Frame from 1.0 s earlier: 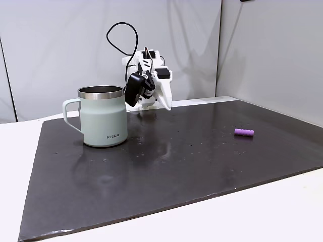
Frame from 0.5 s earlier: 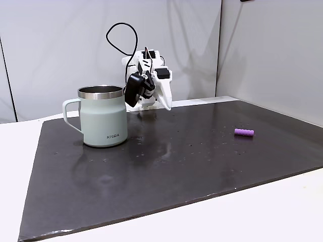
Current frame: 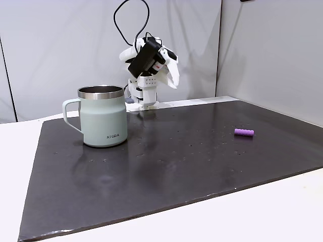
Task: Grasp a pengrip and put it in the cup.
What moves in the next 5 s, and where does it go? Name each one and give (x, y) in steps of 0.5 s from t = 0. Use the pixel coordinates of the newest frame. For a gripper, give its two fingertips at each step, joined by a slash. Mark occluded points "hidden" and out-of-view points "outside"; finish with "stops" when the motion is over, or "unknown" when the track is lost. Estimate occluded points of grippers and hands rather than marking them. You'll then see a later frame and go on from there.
purple pen grip: (244, 133) (244, 133) (244, 133) (244, 133) (244, 133) (244, 133) (245, 133) (245, 131) (240, 119) (204, 82) (142, 48)
white robot gripper: (176, 88)/(177, 86) (191, 84)/(193, 82) (211, 116)/(213, 114) (230, 120)/(238, 118) (234, 125)/(243, 121) (236, 130)/(244, 126) (240, 134)/(245, 129) (242, 134)/(246, 130) (237, 123)/(241, 118) (200, 87)/(206, 81) (138, 53)/(146, 49)

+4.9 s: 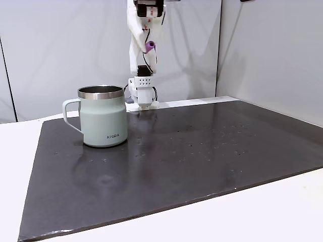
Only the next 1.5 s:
purple pen grip: (149, 47) (113, 54) (97, 71) hidden
white robot gripper: (145, 52)/(153, 47) (110, 58)/(116, 56) (94, 74)/(101, 72) (99, 80)/(127, 80)

